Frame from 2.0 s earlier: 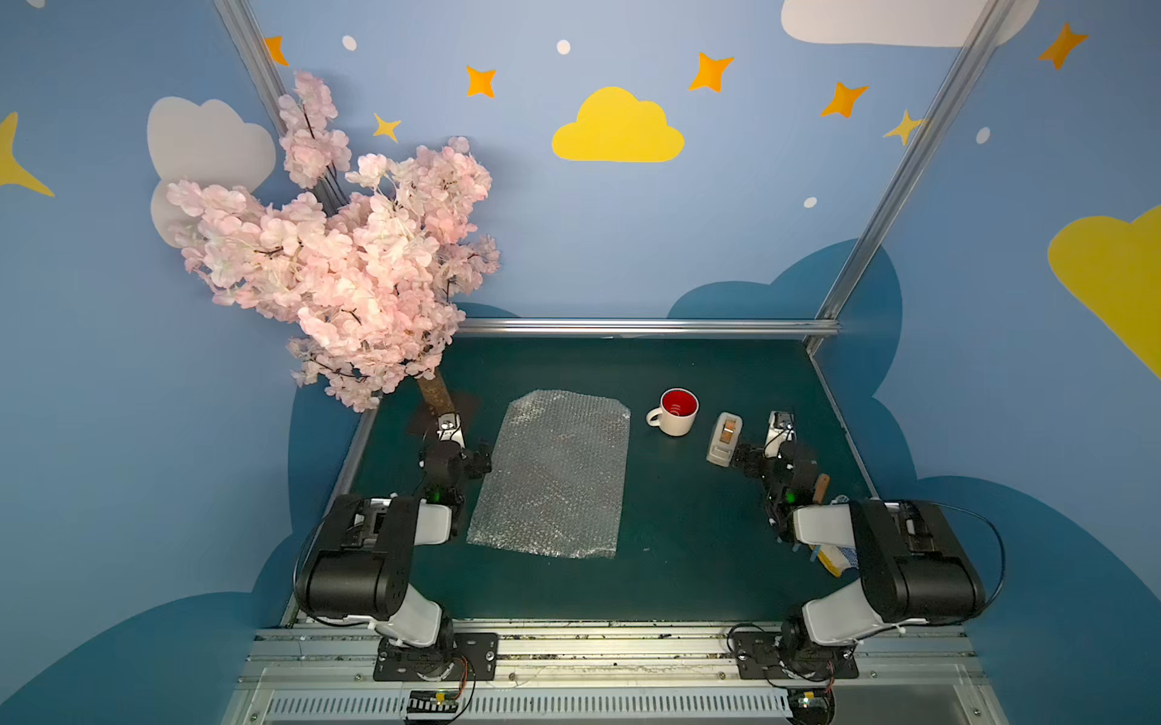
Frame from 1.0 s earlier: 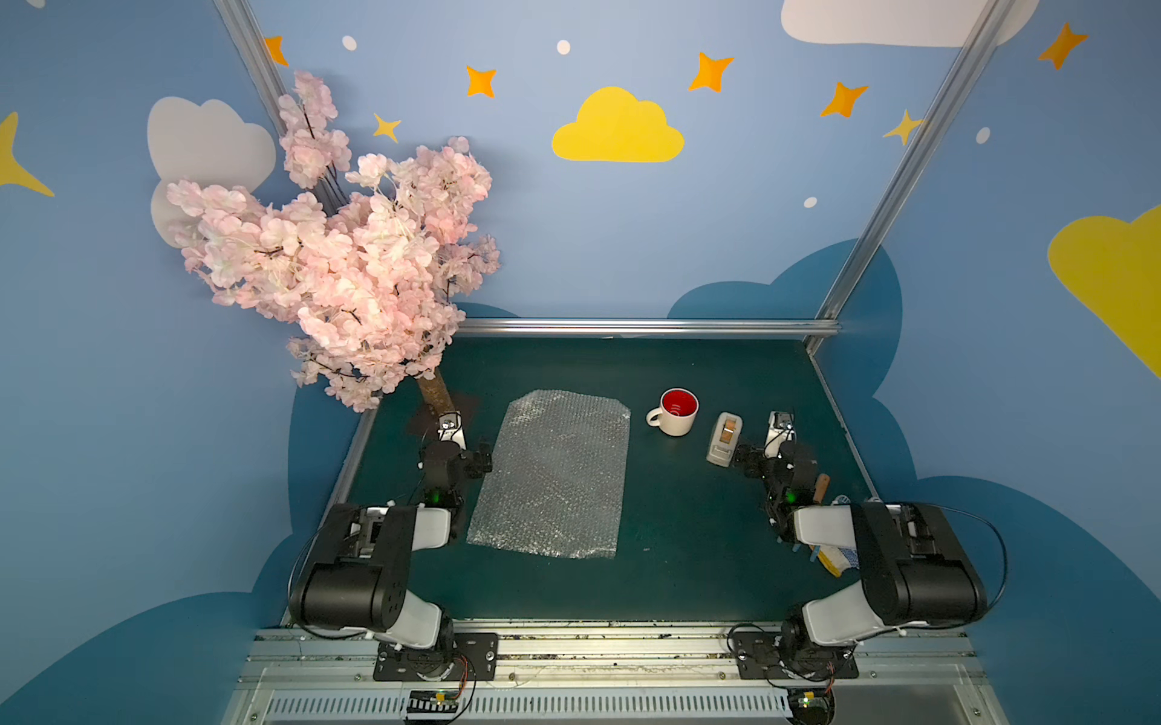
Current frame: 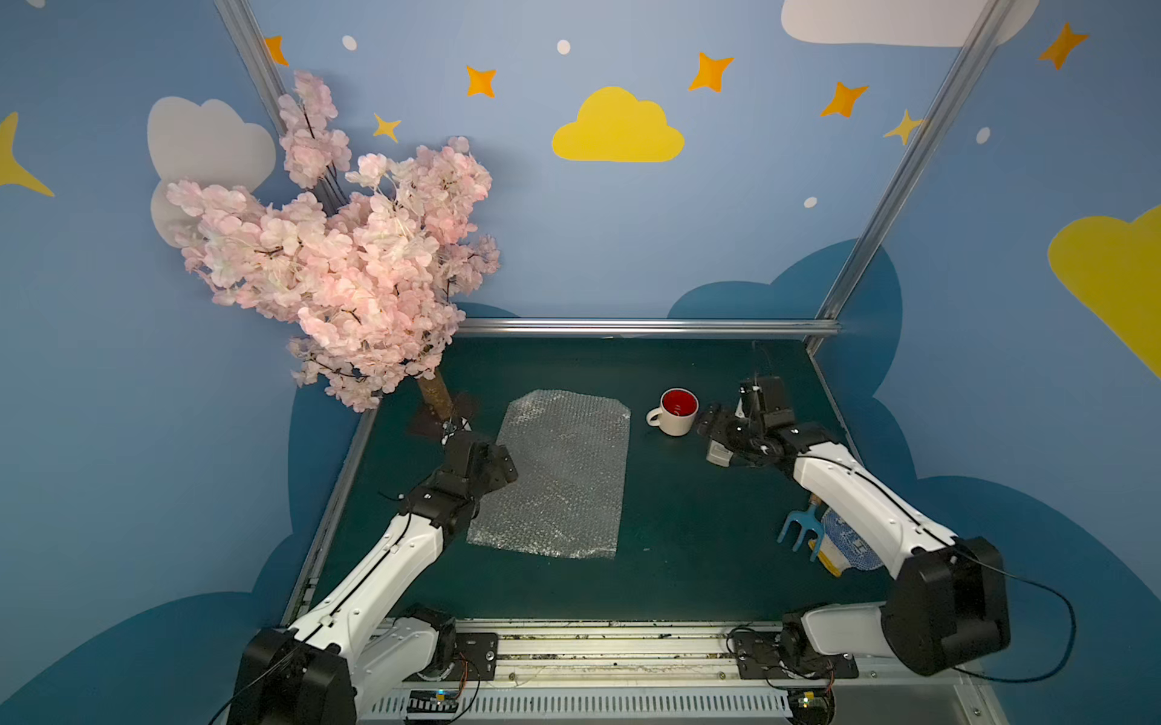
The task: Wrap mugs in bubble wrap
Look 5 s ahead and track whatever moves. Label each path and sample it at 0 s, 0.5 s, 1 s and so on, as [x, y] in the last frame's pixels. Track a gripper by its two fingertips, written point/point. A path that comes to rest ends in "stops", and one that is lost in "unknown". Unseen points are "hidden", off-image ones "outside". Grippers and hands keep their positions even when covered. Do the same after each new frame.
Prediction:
bubble wrap sheet: [555, 475] [555, 475] [555, 475] [568, 472] [600, 466] [613, 463] [611, 466] [615, 470] [630, 491] [638, 511] [625, 509]
robot's left gripper: [469, 472]/[508, 456] [464, 497]/[498, 477] [478, 505]/[510, 486] [482, 504]/[513, 487] [550, 522]/[578, 513] [615, 533]/[644, 534] [555, 479]/[585, 477] [528, 455]/[556, 448] [548, 454]/[574, 448] [599, 477]/[617, 476] [568, 490]/[587, 487]
robot's right gripper: [701, 418]/[734, 436] [661, 400]/[696, 420] [659, 402]/[693, 424] [657, 407]/[689, 426] [664, 419]/[698, 436] [677, 432]/[713, 447] [640, 487]/[660, 492] [599, 521]/[601, 521] [657, 553]/[659, 553] [703, 530]/[712, 535] [696, 528]/[705, 533]

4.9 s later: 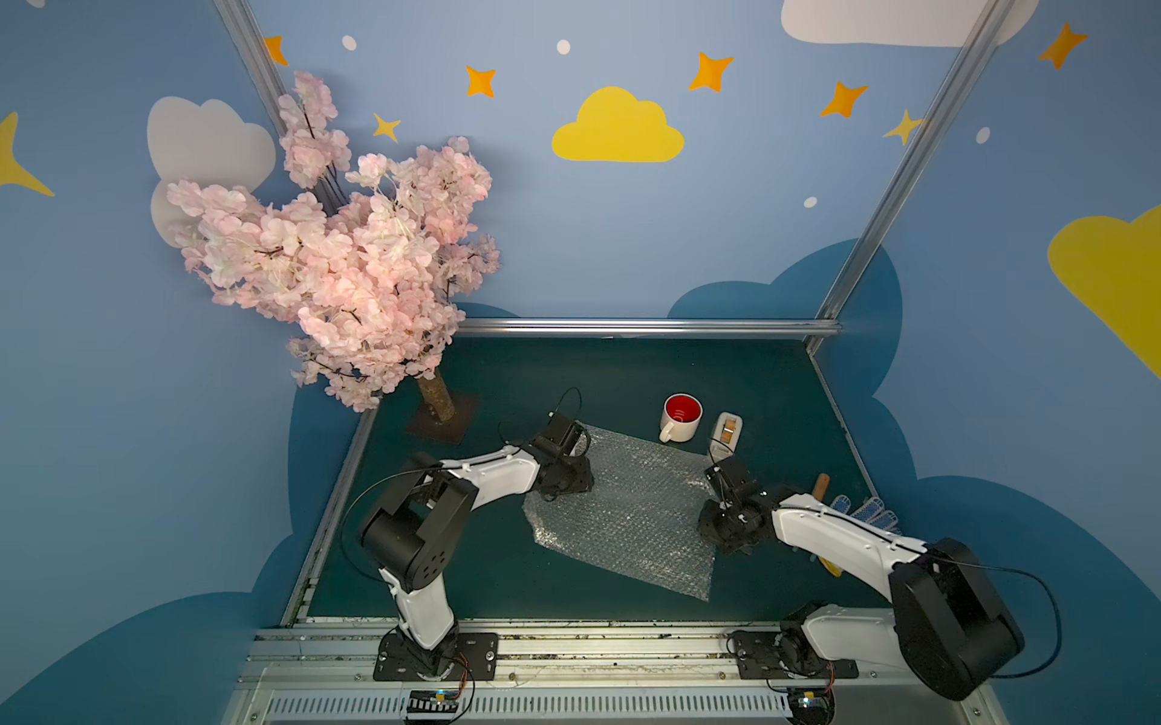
white mug with red inside: [680, 417] [680, 417] [680, 417] [681, 416] [684, 410] [684, 408] [670, 396] [629, 423] [609, 461] [606, 479] [606, 482]
bubble wrap sheet: [628, 509] [613, 506] [600, 504] [600, 504] [600, 504] [600, 504] [603, 504] stops
robot's left gripper: [577, 484]/[596, 482] [547, 502]/[566, 496] [541, 486]/[565, 479] [486, 514]/[521, 498] [477, 525]/[511, 507] [481, 526]/[515, 508] [505, 530]/[532, 516] [522, 540]/[548, 528] [508, 541]/[536, 528] stops
robot's right gripper: [703, 533]/[713, 537] [678, 502]/[686, 505] [667, 439]/[694, 450] [663, 422]/[688, 434] [674, 417]/[691, 424] [681, 422]/[686, 424] [673, 416]/[678, 417] [626, 447]/[632, 447] [607, 486]/[613, 485] [608, 499]/[614, 498] [602, 507]/[616, 505]

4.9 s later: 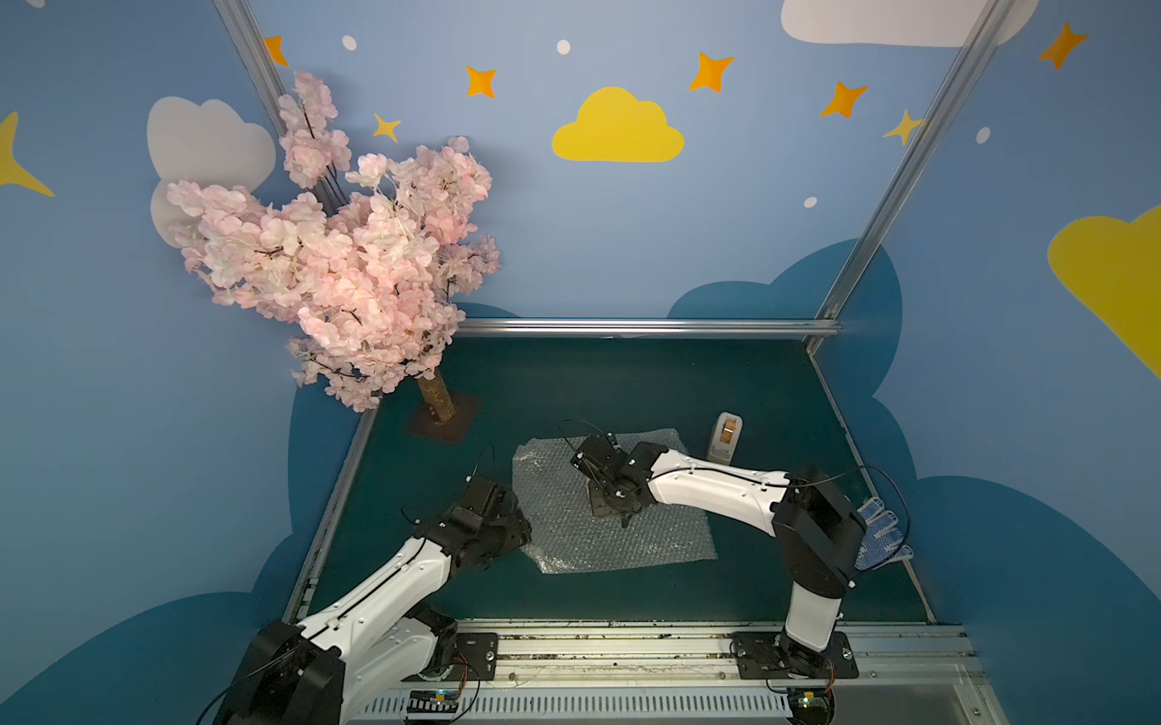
robot's left gripper: [505, 542]/[533, 528] [492, 512]/[530, 494] [529, 482]/[566, 476] [529, 474]/[564, 466] [524, 475]/[558, 466] [524, 477]/[558, 468] [539, 475]/[573, 468] [549, 474]/[581, 466] [547, 474]/[579, 464] [557, 478]/[589, 468] [573, 477]/[603, 468]
robot's right gripper: [606, 503]/[612, 502] [594, 491]/[622, 486] [667, 444]/[690, 444] [671, 432]/[687, 434] [666, 434]/[681, 436] [668, 435]/[673, 435] [669, 424]/[669, 424] [633, 443]/[633, 443] [604, 466]/[604, 466] [602, 482]/[602, 482] [598, 484]/[598, 484]

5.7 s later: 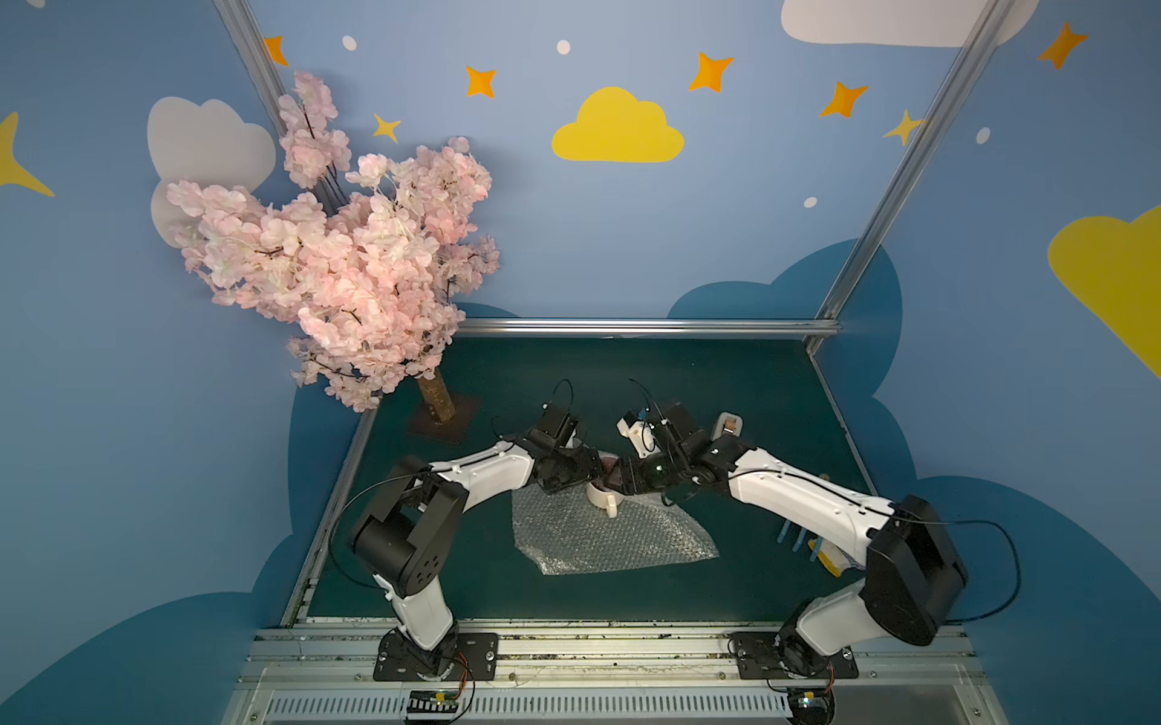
bubble wrap sheet: [599, 513] [599, 513] [599, 513] [598, 513] [597, 513] [595, 511] [579, 506] [570, 502] stops
robot's right gripper: [604, 482]/[619, 480] [682, 522]/[706, 524] [691, 535]/[715, 540] [696, 550]/[724, 555] [695, 540]/[712, 543] [698, 540]/[698, 540] [659, 495]/[659, 495] [614, 458]/[614, 458] [603, 456]/[603, 456] [599, 462]/[599, 462] [595, 465]/[595, 465]

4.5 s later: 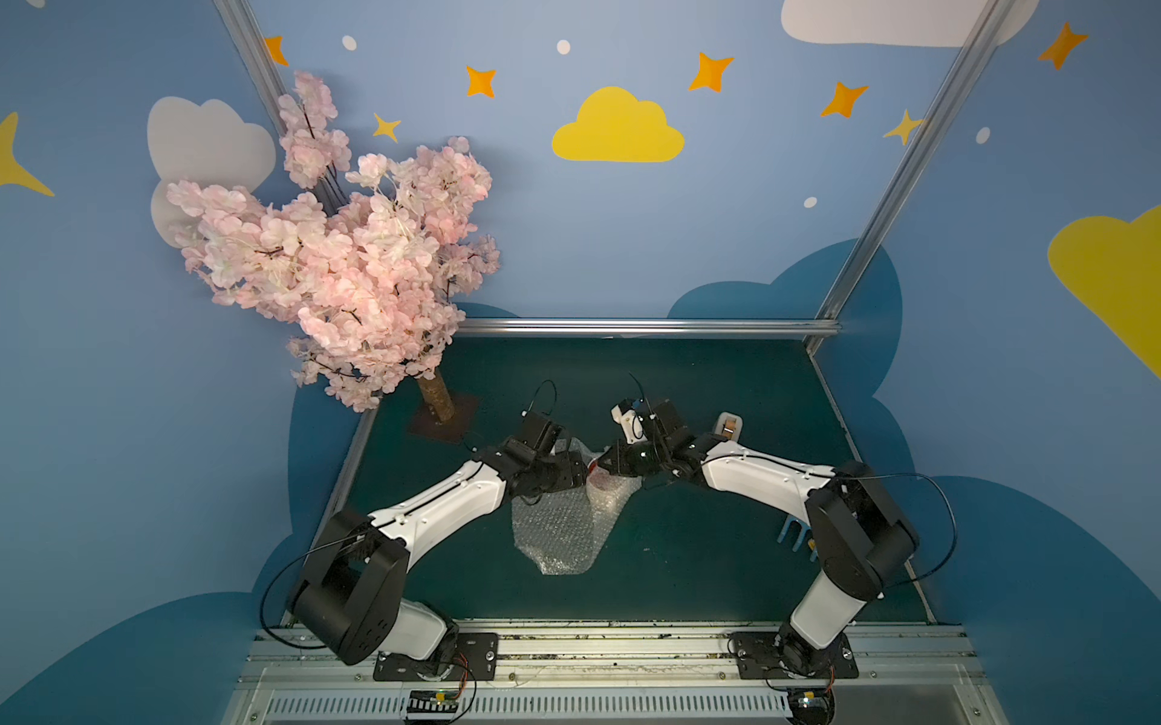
bubble wrap sheet: [570, 502] [570, 502] [570, 502] [569, 502] [568, 502] [568, 502] [568, 502] [568, 500] [579, 489] [588, 484] [591, 484]
robot's left gripper: [558, 479]/[590, 472] [568, 485]/[601, 479] [568, 486]/[601, 480] [569, 486]/[602, 479] [566, 484]/[599, 478] [523, 504]/[558, 494] [515, 544]/[541, 532] [534, 541]/[538, 539] [570, 492]/[570, 492] [601, 465]/[601, 465] [602, 469]/[602, 469]
robot's right gripper: [599, 462]/[599, 462] [595, 464]/[595, 464] [592, 456]/[602, 457] [613, 460]/[640, 458] [609, 481]/[636, 478] [608, 483]/[635, 482] [607, 483]/[634, 481] [606, 483]/[633, 481] [603, 485]/[630, 484] [598, 486]/[624, 486] [602, 473]/[629, 473]

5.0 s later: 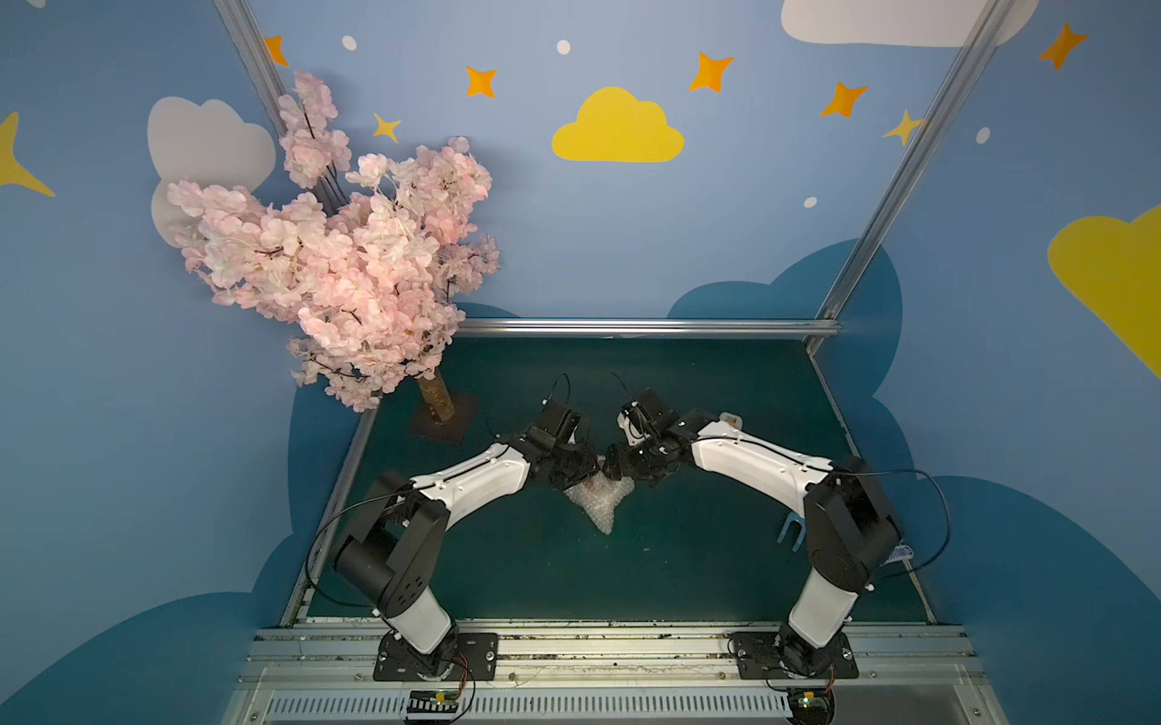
robot's left gripper: [602, 469]/[602, 469] [603, 468]/[603, 468] [602, 468]/[602, 468] [597, 468]/[606, 463] [579, 465]/[595, 457] [580, 480]/[595, 474] [583, 473]/[598, 467] [571, 468]/[586, 461] [519, 447]/[539, 432] [519, 434]/[537, 417] [527, 439]/[538, 427]

